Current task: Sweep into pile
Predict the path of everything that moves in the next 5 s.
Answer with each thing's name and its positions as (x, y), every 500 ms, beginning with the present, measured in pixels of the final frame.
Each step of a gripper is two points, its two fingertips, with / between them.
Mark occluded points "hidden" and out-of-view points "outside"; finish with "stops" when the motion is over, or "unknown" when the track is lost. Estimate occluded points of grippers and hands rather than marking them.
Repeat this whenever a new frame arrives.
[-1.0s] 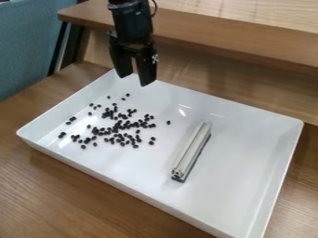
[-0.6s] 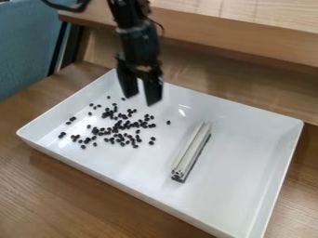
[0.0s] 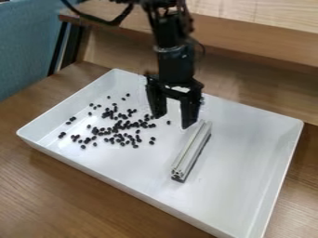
silver aluminum bar: (191, 151) (191, 151) (191, 151) (191, 151) (186, 151) (162, 149) (144, 139) (131, 129) (122, 122) (118, 120) (114, 119)
black beans: (113, 127) (113, 127) (113, 127) (113, 127) (113, 127) (113, 126) (110, 124) (108, 121) (105, 120) (102, 120) (100, 120)
black robot gripper: (160, 117)/(188, 127) (168, 130)/(200, 142) (169, 140)/(201, 150) (173, 151)/(200, 161) (174, 155)/(193, 165) (149, 151)/(164, 162) (132, 141)/(144, 152) (122, 131)/(129, 141) (114, 124)/(120, 135) (109, 123)/(118, 133) (103, 122)/(117, 132)

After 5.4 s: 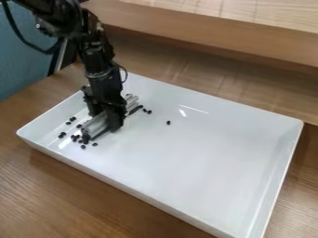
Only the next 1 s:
black robot gripper: (99, 121)/(115, 131) (104, 92)/(124, 100) (109, 64)/(133, 69)

